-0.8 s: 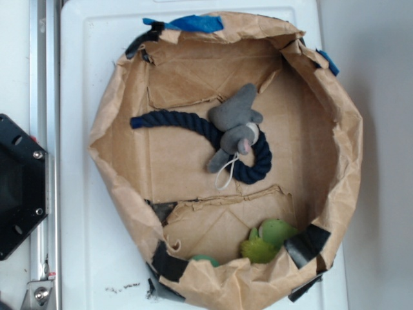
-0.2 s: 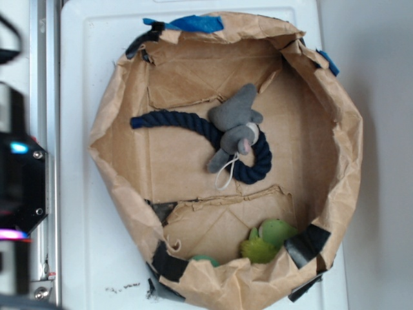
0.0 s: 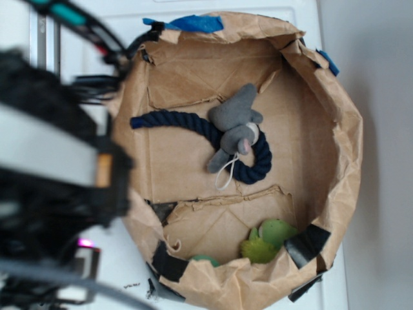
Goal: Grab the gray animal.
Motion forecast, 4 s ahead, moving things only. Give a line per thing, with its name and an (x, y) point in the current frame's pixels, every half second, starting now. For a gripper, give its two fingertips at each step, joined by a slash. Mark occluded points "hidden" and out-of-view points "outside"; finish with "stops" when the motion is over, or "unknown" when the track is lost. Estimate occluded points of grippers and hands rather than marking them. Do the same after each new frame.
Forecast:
gray plush animal: (235, 125) (235, 125) hidden hidden hidden hidden hidden hidden (203, 119)
robot's right gripper: (105, 146)/(95, 244) (224, 124)/(193, 196) (240, 112)/(206, 175) (241, 111)/(207, 174) (247, 117)/(208, 169) (265, 104)/(230, 149) (275, 103)/(250, 140) (261, 105)/(236, 141) (227, 102)/(217, 155)

